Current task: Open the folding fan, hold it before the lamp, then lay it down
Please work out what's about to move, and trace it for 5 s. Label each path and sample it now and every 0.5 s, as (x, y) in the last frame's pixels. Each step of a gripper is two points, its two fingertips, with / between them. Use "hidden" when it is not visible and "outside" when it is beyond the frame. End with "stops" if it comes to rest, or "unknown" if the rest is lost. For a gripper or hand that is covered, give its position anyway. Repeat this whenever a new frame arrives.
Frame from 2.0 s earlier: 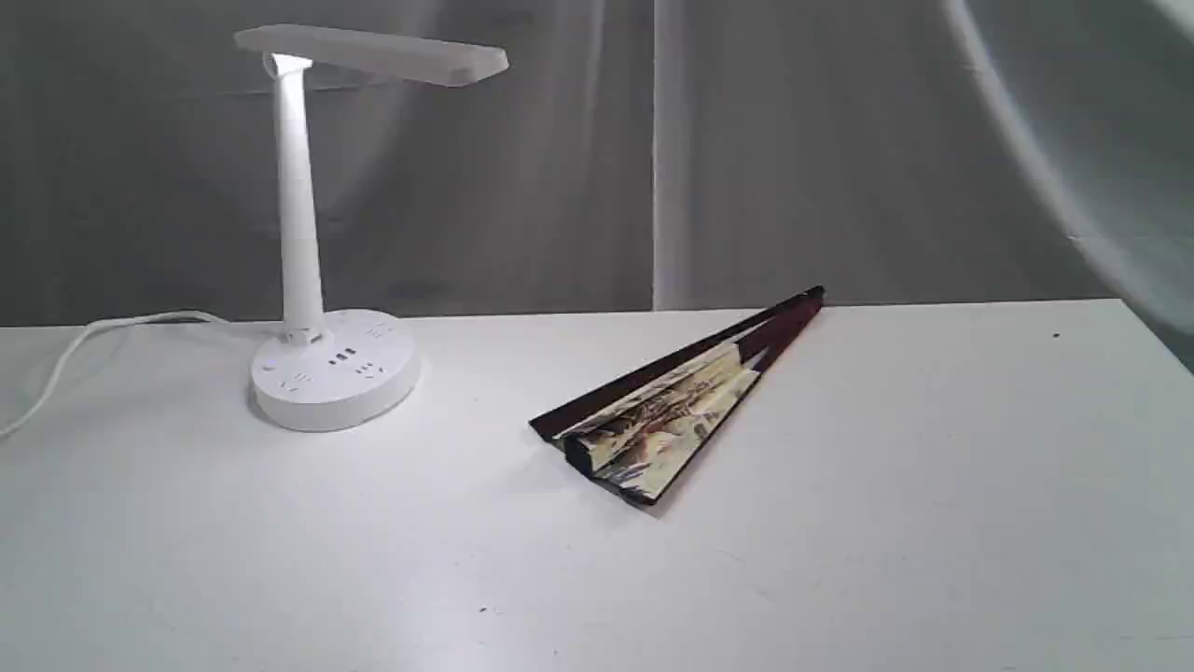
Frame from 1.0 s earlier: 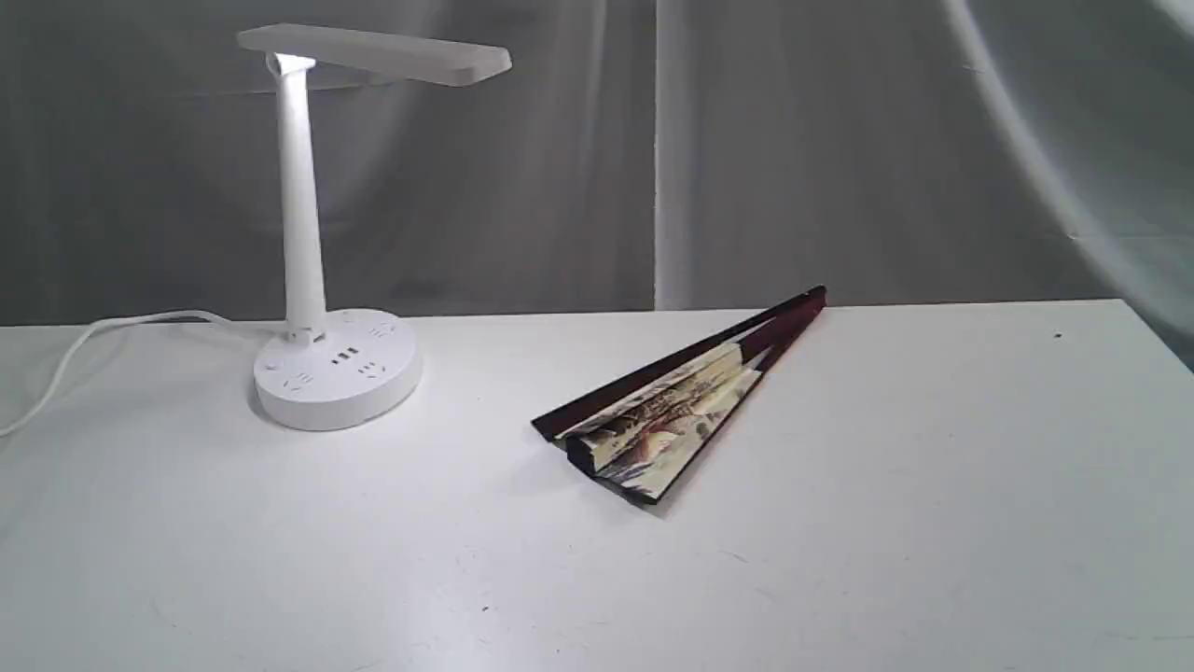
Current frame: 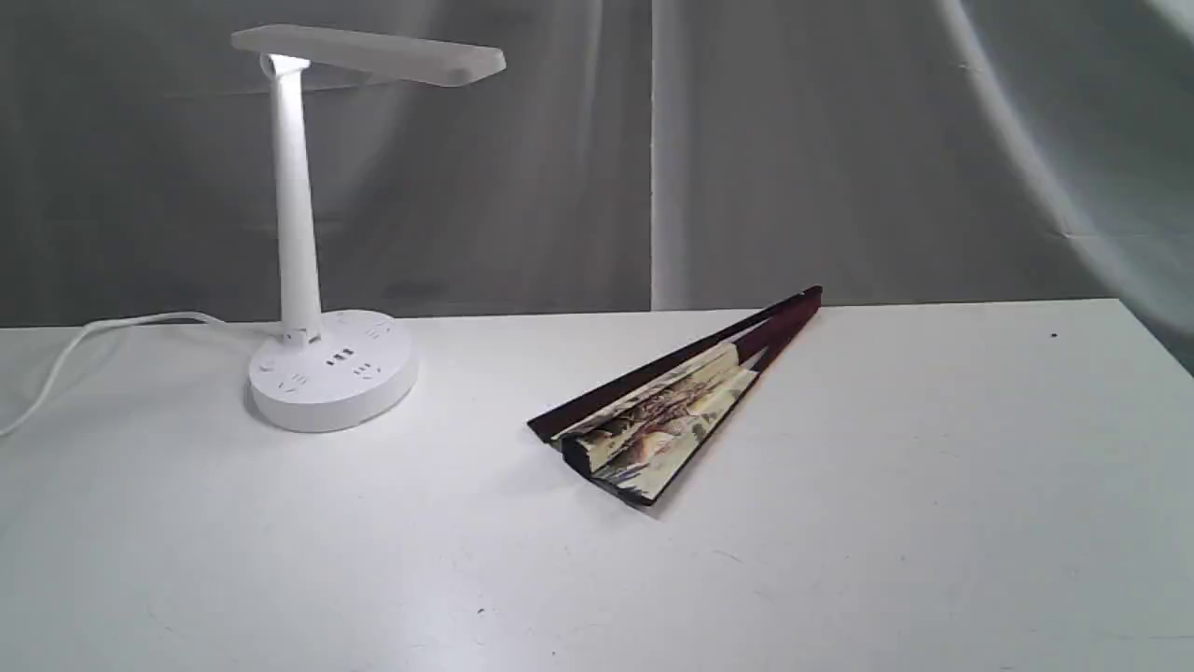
robot's right gripper: outside outside outside outside (952, 441)/(952, 441) (822, 432)/(822, 432) (732, 392)/(732, 392) (680, 408)/(680, 408) (667, 426)/(667, 426) (657, 414)/(657, 414) (658, 452)/(658, 452)

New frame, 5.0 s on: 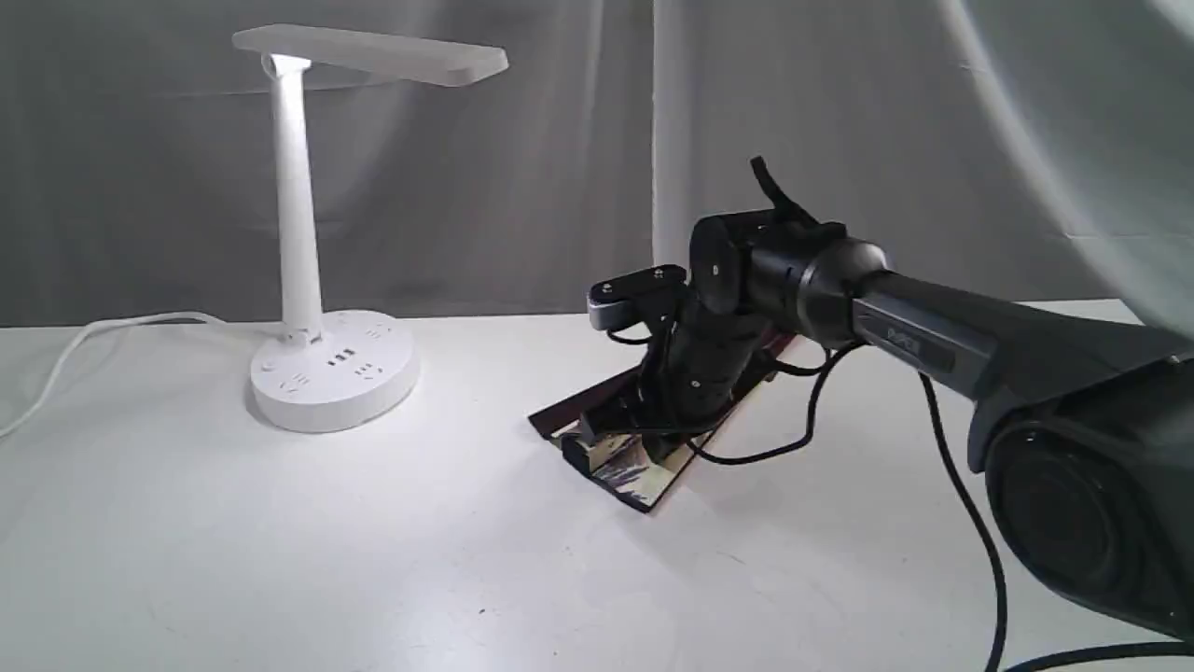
painted folding fan: (668, 405) (672, 416) (657, 444) (612, 497) (597, 508) (597, 508) (608, 511) (655, 526) stops
robot's right gripper: (658, 452)/(658, 452) (665, 469)/(665, 469) (649, 504)/(649, 504) (546, 571)/(546, 571) (448, 532)/(448, 532) (663, 361)/(663, 361) (676, 389)/(676, 389) (775, 453)/(775, 453) (772, 469)/(772, 469) (891, 436)/(891, 436) (911, 467)/(911, 467)

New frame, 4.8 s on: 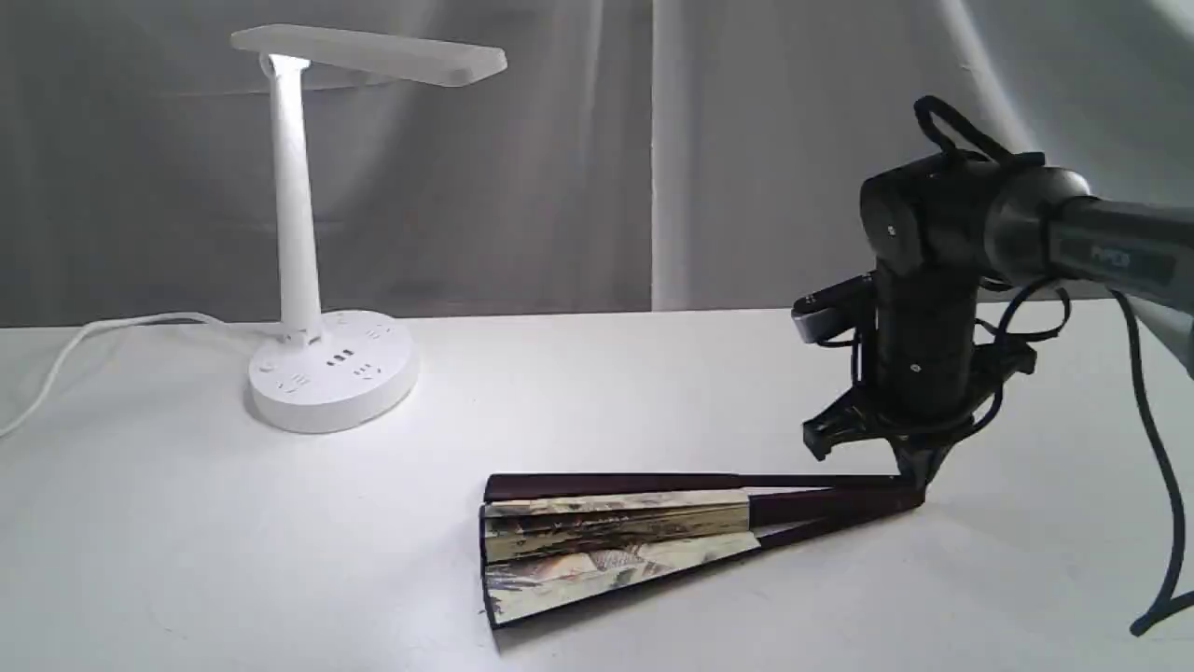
painted folding fan: (662, 530) (662, 525) (662, 519) (569, 543) (573, 550) (578, 554) (586, 553) (592, 560) (582, 566) (581, 566) (592, 566)
robot's left gripper: outside outside outside outside (164, 557)/(164, 557) (372, 625)/(373, 625) (437, 608)/(437, 608) (461, 573)/(462, 573) (452, 469)/(452, 469) (471, 523)/(471, 523) (467, 550)/(467, 550)
robot's right gripper: (917, 473)/(917, 473) (900, 462)/(900, 462) (894, 459)/(894, 459) (830, 516)/(830, 516) (797, 407)/(797, 407) (809, 511)/(809, 511) (824, 554)/(824, 554) (745, 586)/(745, 586) (773, 658)/(773, 658) outside outside

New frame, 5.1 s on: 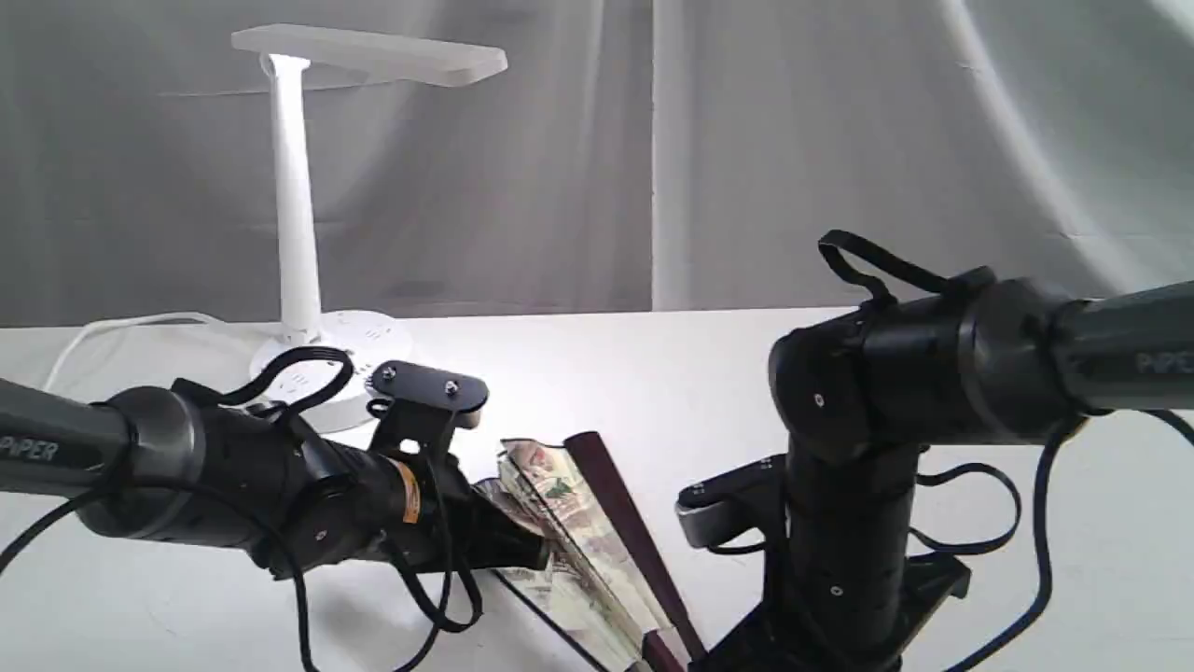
robot's left gripper: (486, 539)/(486, 539) (512, 497)/(512, 497) (464, 434)/(464, 434) (469, 450)/(469, 450) (503, 507)/(503, 507) stops
robot's right gripper: outside outside outside (698, 561)/(698, 561) (676, 537)/(713, 546) (661, 580)/(713, 598) (625, 529)/(671, 558) (613, 514)/(672, 551) (576, 524)/(644, 565) (583, 533)/(654, 567) (580, 558)/(649, 592)

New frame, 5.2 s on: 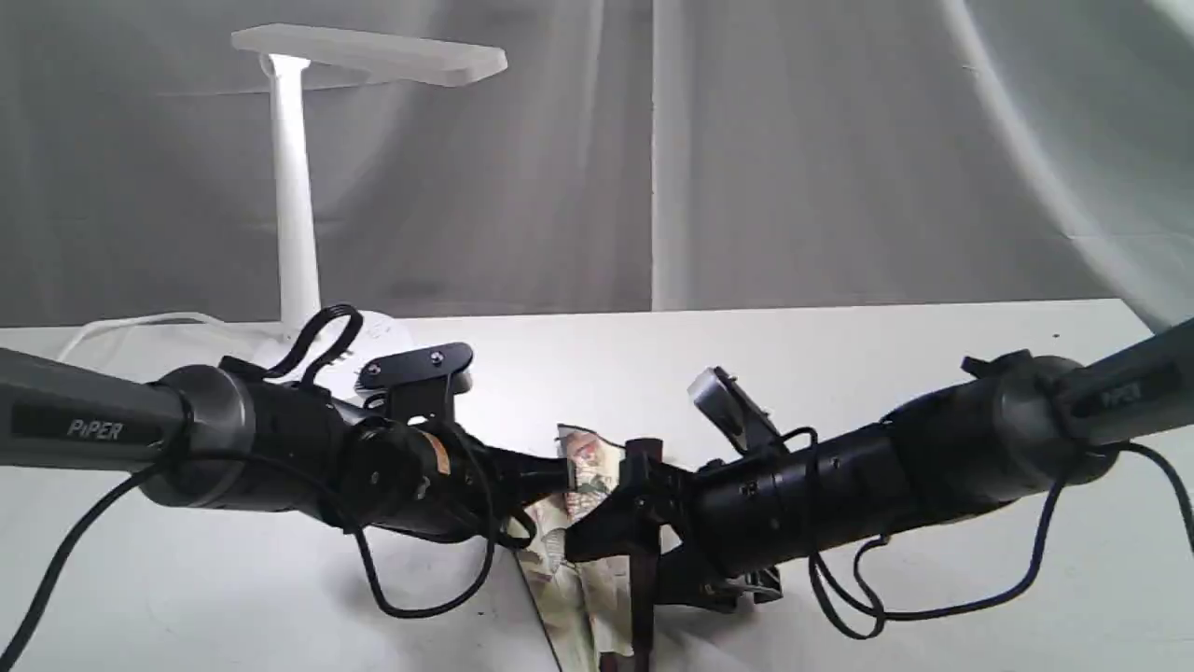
painted folding fan: (591, 554) (586, 545) (579, 539) (581, 518) (587, 495) stops
robot's left gripper: (508, 513)/(509, 513) (508, 513)/(509, 513) (508, 514)/(508, 514) (477, 476)/(478, 476) (481, 512)/(481, 512) (432, 473)/(432, 473) (472, 527)/(472, 526) (481, 497)/(486, 478) (454, 512)/(483, 454) (509, 485)/(539, 430) (526, 476)/(556, 427)
robot's right gripper: (566, 553)/(623, 592) (580, 552)/(599, 567) (583, 553)/(588, 557) (596, 524)/(599, 528) (607, 488)/(609, 494) stops

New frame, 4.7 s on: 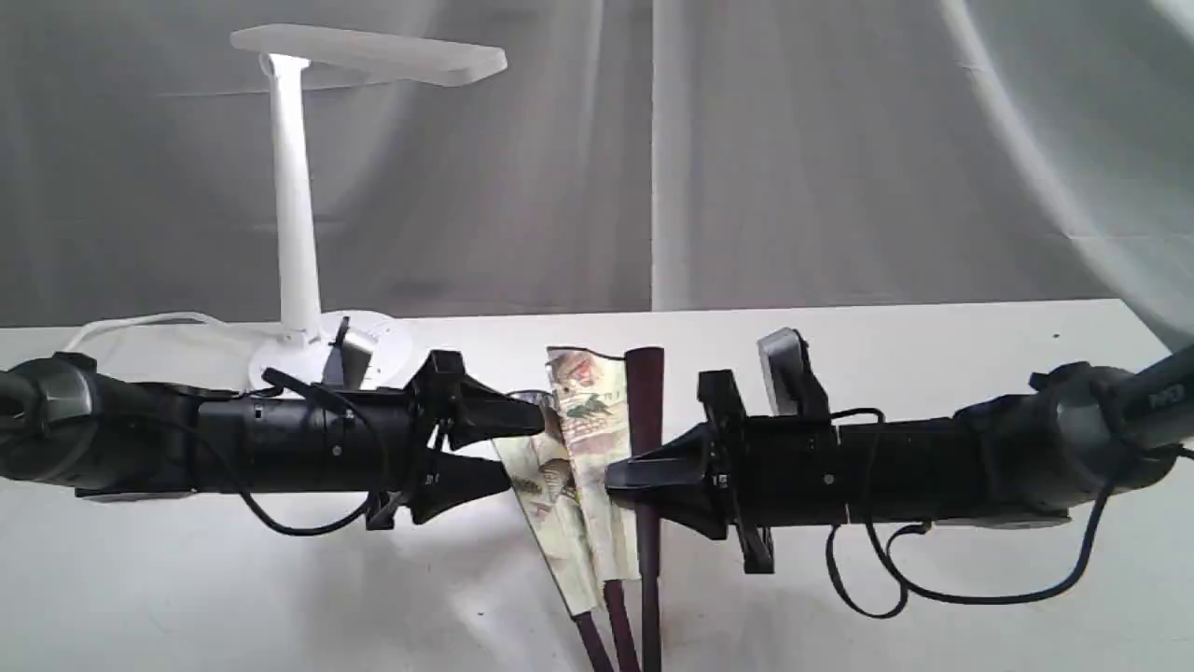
painted folding fan: (590, 485) (590, 488) (590, 489) (591, 491) (591, 499) (594, 509) (599, 522) (606, 535) (613, 533) (630, 516) (661, 501)
robot's left gripper: (514, 468)/(545, 413) (525, 478)/(555, 431) (537, 468)/(558, 436) (549, 443)/(553, 437) (554, 460)/(557, 453) (563, 467)/(565, 462) (576, 476)/(577, 474) (582, 505)/(582, 504) (583, 501)/(584, 500) (562, 486)/(563, 484) (559, 483)/(560, 481)
robot's right gripper: (607, 481)/(609, 486) (607, 483)/(609, 488) (607, 484)/(609, 489) (608, 489)/(610, 494) (608, 490)/(610, 495) (607, 497)/(610, 505) (602, 477)/(615, 510) (608, 478)/(616, 501) (612, 487)/(613, 492) (670, 458)/(671, 463) (726, 437)/(727, 442)

